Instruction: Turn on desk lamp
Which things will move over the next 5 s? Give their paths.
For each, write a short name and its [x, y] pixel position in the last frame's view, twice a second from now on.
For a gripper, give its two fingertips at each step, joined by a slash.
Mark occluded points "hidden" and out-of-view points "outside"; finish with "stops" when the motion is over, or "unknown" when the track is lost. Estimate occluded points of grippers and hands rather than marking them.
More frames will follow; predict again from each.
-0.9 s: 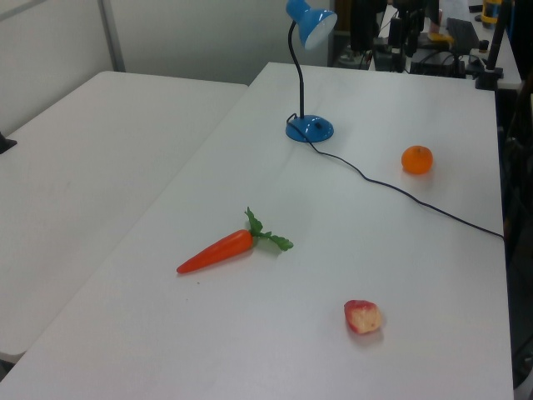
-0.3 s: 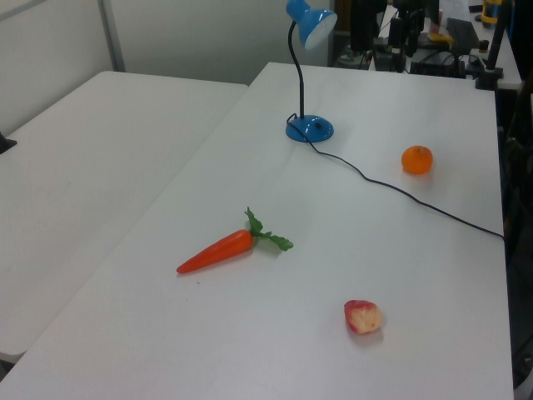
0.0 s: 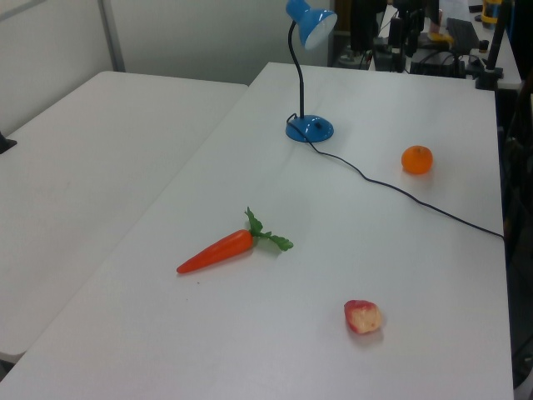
gripper: [411, 52]/[397, 63] [412, 52]/[397, 62] [412, 51]/[397, 61] [407, 49]/[391, 58] [393, 52]/[385, 54] [372, 61]/[368, 62] [342, 85]/[341, 85] [334, 94]/[334, 94] [332, 101]/[332, 101] [327, 111]/[326, 111] [321, 116]/[321, 116]

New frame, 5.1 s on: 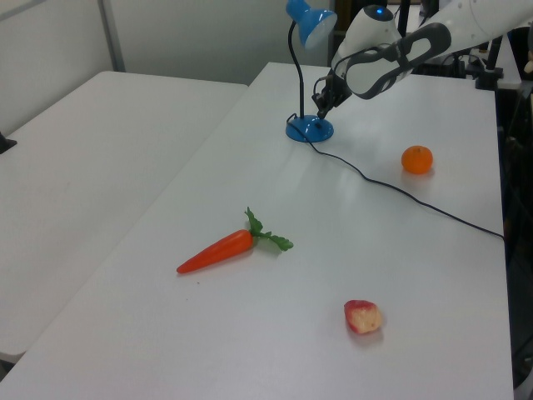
gripper: [321, 116]/[321, 116] [320, 118]/[320, 118] [320, 119]/[319, 119] [320, 120]/[319, 120] [318, 120]/[318, 120] [318, 121]/[318, 121] [315, 121]/[315, 122] [313, 118]/[313, 118] [318, 111]/[317, 111] [340, 101]/[340, 101] [376, 79]/[369, 83]

